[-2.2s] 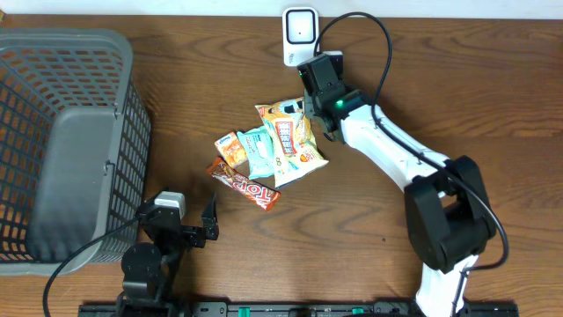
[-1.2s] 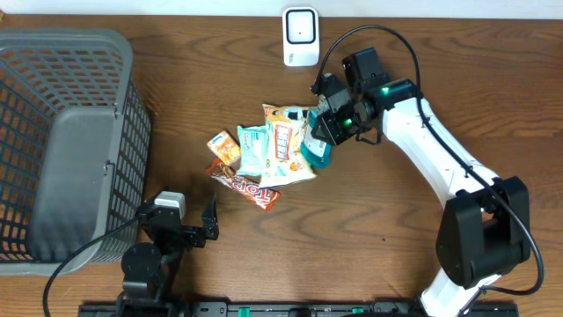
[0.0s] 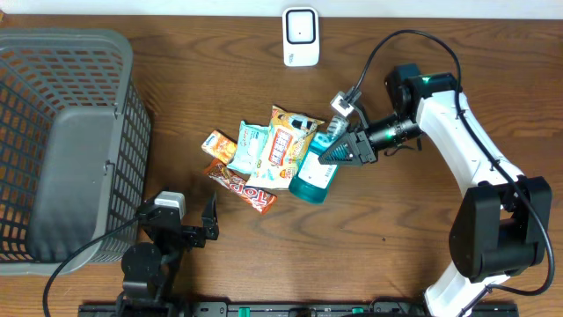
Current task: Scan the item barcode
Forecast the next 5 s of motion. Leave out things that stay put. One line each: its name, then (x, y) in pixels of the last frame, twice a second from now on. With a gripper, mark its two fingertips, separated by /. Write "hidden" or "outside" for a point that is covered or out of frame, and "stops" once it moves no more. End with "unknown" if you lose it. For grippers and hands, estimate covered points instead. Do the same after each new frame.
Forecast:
teal mouthwash bottle: (319, 164) (347, 150) (337, 100) (328, 50) (318, 11) (309, 19) (373, 30) (488, 80) (535, 128) (559, 166) hidden
robot's right gripper: (321, 158)/(324, 153) (342, 139)/(353, 136) (341, 70)/(355, 66) (327, 30)/(337, 25) (308, 8)/(315, 2) (296, 13)/(303, 8) (353, 26)/(360, 19) (487, 72)/(498, 68) outside (558, 124)/outside (490, 18)/(525, 47)

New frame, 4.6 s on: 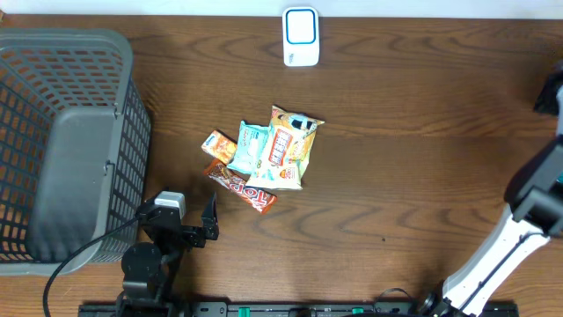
yellow snack bag: (284, 149) (284, 149) (284, 149) (285, 151) (287, 153) (296, 149) (316, 143) (325, 139) (290, 161) (281, 169) (309, 158)
robot's right gripper: (561, 108)/outside (426, 36)/(460, 63) (267, 135)/(307, 133) (279, 177)/(303, 173) (286, 182)/(317, 168) (275, 196)/(298, 172) (314, 165)/(314, 165) (321, 142)/(321, 142) (282, 188)/(282, 188) (305, 169)/(305, 169) (337, 149)/(337, 148)

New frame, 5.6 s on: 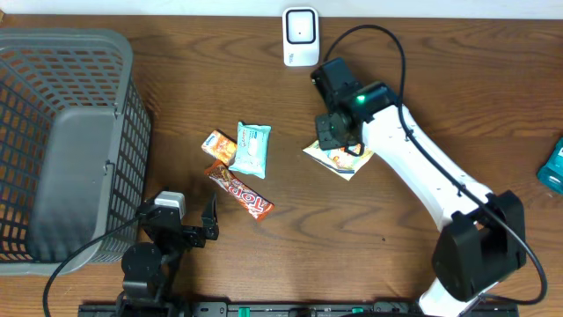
yellow snack bag: (343, 145) (344, 153) (345, 156) (344, 156) (342, 155) (345, 157) (346, 159) (352, 169) (355, 177) stops
robot's right gripper: (338, 137)/(338, 137) (346, 180)/(346, 180) (347, 166)/(348, 166) (342, 172)/(346, 172) (335, 182)/(336, 182) (339, 129)/(376, 149) (351, 136)/(384, 159) (369, 147)/(370, 147) (367, 175)/(367, 175) (350, 199)/(350, 200) (347, 198)/(347, 198)

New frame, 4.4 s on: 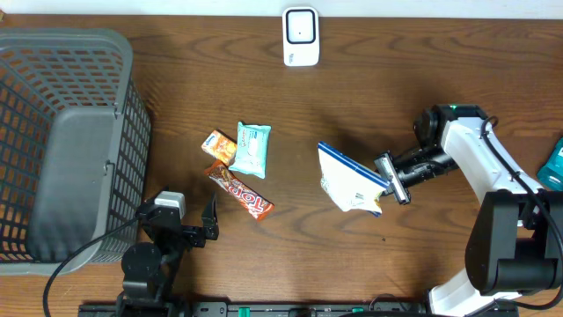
yellow snack bag: (352, 180) (351, 177) (350, 173) (346, 156) (337, 107) (329, 44) (325, 17) (331, 14) (387, 50) (455, 94) (523, 137)
robot's right gripper: (350, 194)/(350, 195) (347, 198)/(347, 198) (343, 190)/(343, 190) (343, 179)/(343, 180) (348, 108)/(348, 108) (348, 41)/(348, 41) outside (345, 16)/(345, 16) (484, 44)/(484, 44) outside outside

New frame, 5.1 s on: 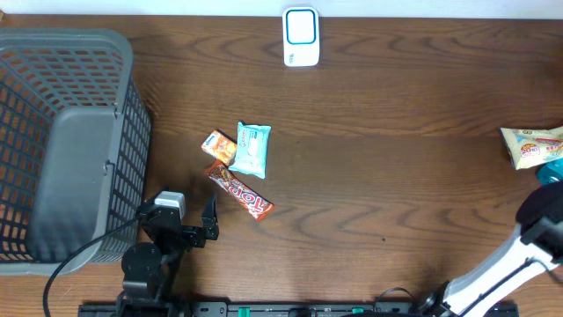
light blue wipes packet: (251, 150) (251, 150) (251, 150) (251, 150) (262, 158) (294, 161) (319, 157) stops
robot's right gripper: outside (360, 52)/(393, 77) (247, 120)/(278, 124) (239, 123)/(269, 126) (248, 147)/(271, 149) (296, 152)/(316, 154) (313, 151)/(335, 152) (311, 127)/(356, 130) (300, 119)/(341, 122) (295, 148)/(324, 153) (318, 156)/(335, 156)

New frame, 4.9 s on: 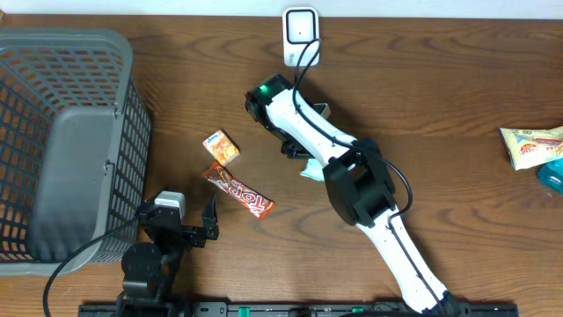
light blue wipes packet: (321, 158) (326, 155) (292, 150) (258, 145) (245, 134) (285, 148) (314, 141) hidden hidden hidden hidden
robot's right gripper: (314, 156)/(335, 157) (330, 156)/(330, 156) (286, 157)/(286, 157) (250, 144)/(250, 144) (236, 129)/(236, 129) (276, 145)/(276, 145) (315, 146)/(315, 146) (311, 52)/(311, 52) (306, 6)/(306, 6) (297, 16)/(297, 16) (290, 23)/(290, 23)

